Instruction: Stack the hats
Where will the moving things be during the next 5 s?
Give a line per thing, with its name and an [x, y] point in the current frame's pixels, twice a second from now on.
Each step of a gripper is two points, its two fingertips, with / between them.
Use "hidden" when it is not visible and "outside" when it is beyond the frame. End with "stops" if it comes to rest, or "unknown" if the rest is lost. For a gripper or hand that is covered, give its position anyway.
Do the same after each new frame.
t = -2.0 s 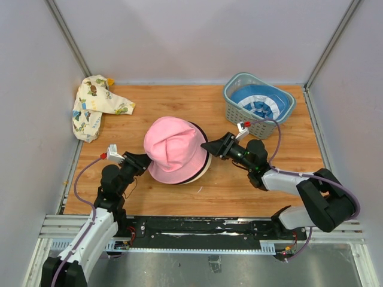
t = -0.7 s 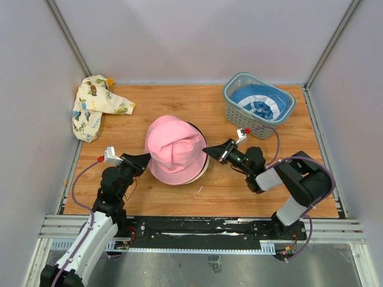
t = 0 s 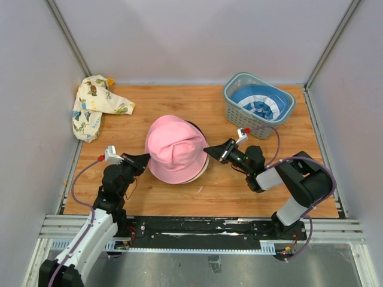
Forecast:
pink bucket hat: [177, 149] [177, 149] [177, 148] [177, 147] [176, 145] [176, 142] [178, 139] stops
robot's left gripper: [148, 154]/[148, 154] [149, 154]/[149, 154] [149, 154]/[149, 154] [151, 154]/[151, 154] [151, 157]/[151, 157] [150, 162]/[153, 159] [144, 164]/[149, 159] [137, 149]/[145, 142] [137, 134]/[147, 127] [139, 128]/[146, 122] [147, 128]/[153, 123]
robot's right gripper: [205, 149]/[205, 149] [205, 148]/[205, 148] [206, 148]/[207, 148] [206, 146]/[206, 146] [203, 136]/[204, 136] [200, 127]/[200, 127] [203, 123]/[207, 123] [209, 122]/[216, 124] [214, 129]/[221, 131] [215, 135]/[221, 136] [213, 134]/[219, 136]

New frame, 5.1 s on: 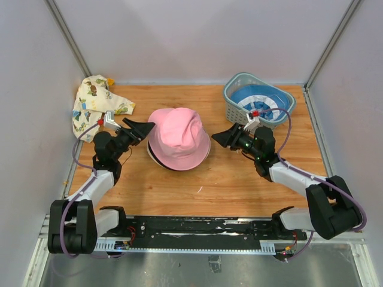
robot's left gripper: [147, 128]/[153, 123] [151, 124]/[152, 124] [150, 127]/[150, 127] [150, 128]/[151, 128] [151, 129]/[151, 129] [151, 129]/[151, 129] [151, 131]/[152, 131] [150, 134]/[151, 134] [151, 137]/[151, 136] stops
robot's right gripper: [213, 135]/[218, 136] [212, 136]/[217, 137] [208, 139]/[212, 141] [206, 138]/[210, 140] [205, 138]/[209, 139] [204, 139]/[206, 141] stops

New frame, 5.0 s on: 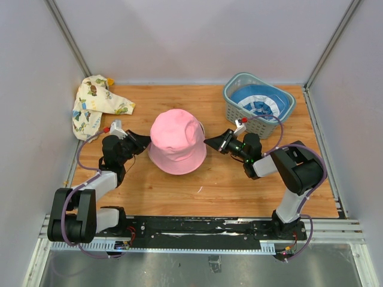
robot's left gripper: [150, 138]/[151, 137] [146, 150]/[150, 147] [144, 151]/[148, 148] [141, 151]/[145, 148] [137, 148]/[145, 142] [139, 135]/[147, 129] [147, 129]/[152, 124] [152, 129]/[153, 127] [153, 134]/[153, 134] [152, 137]/[152, 137] [152, 138]/[152, 138]
robot's right gripper: [206, 141]/[206, 141] [205, 141]/[205, 142] [205, 139]/[205, 139] [203, 132]/[204, 132] [203, 129]/[208, 131] [205, 128]/[211, 130] [206, 129]/[211, 130] [206, 129]/[211, 130] [206, 129]/[211, 130] [205, 130]/[212, 132] [204, 135]/[211, 137]

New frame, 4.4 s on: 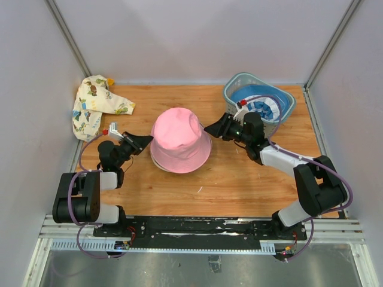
robot's left gripper: [152, 137]/[152, 137] [152, 138]/[152, 138] [153, 139]/[153, 139] [153, 140]/[153, 140] [154, 141]/[154, 141] [156, 142]/[156, 142] [155, 142]/[155, 142] [149, 146]/[154, 142] [137, 144]/[145, 137] [128, 129]/[137, 123] [132, 130]/[141, 123]
robot's right gripper: [205, 129]/[212, 130] [204, 134]/[211, 136] [204, 135]/[209, 139] [205, 137]/[205, 137] [206, 138]/[207, 138] [206, 138]/[206, 138] [206, 138]/[206, 138] [207, 140]/[211, 143] [216, 135]/[225, 137] [238, 99]/[255, 99] [254, 90]/[271, 89]

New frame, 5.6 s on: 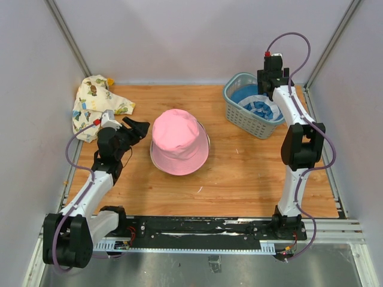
blue bucket hat: [260, 103] [260, 103] [259, 102] [258, 101] [250, 101] [226, 104] [202, 106] [186, 105] [185, 99] [177, 96] [177, 95]
robot's left gripper: [139, 128]/[148, 122] [139, 128]/[148, 122] [139, 128]/[148, 122] [139, 127]/[147, 121] [139, 127]/[147, 122] [139, 128]/[147, 123] [143, 129]/[151, 124] [146, 132]/[153, 127] [145, 129]/[152, 125] [143, 124]/[150, 120] [146, 119]/[155, 123]
robot's right gripper: [266, 90]/[283, 90] [266, 92]/[282, 91] [272, 94]/[276, 93] [271, 96]/[272, 96] [272, 85]/[273, 85] [258, 69]/[258, 69] [195, 94]/[195, 94] [169, 107]/[169, 107] [173, 104]/[174, 104] [160, 97]/[161, 97] [160, 96]/[161, 96]

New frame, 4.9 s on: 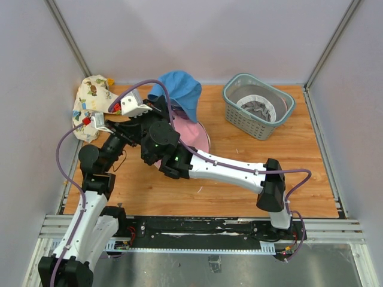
blue bucket hat: [177, 94] [177, 96] [179, 97] [182, 99] [186, 102] [188, 107] [184, 115] [180, 116] [178, 115] [171, 118] [171, 122]
robot's left gripper: [143, 119]/[151, 121] [156, 121]/[165, 127] [159, 115]/[170, 120] [163, 106]/[174, 109] [157, 104]/[163, 106] [150, 106]/[156, 108] [147, 112]/[161, 115] [153, 112]/[153, 112] [151, 106]/[151, 106] [140, 121]/[140, 121] [143, 131]/[144, 131]
robot's right gripper: [160, 96]/[161, 95] [158, 98]/[159, 98] [165, 98]/[166, 98] [166, 103]/[167, 102] [173, 109]/[174, 109] [173, 115]/[174, 114] [164, 126]/[165, 125] [159, 129]/[160, 128] [158, 129]/[159, 128] [154, 136]/[154, 136] [160, 145]/[160, 144]

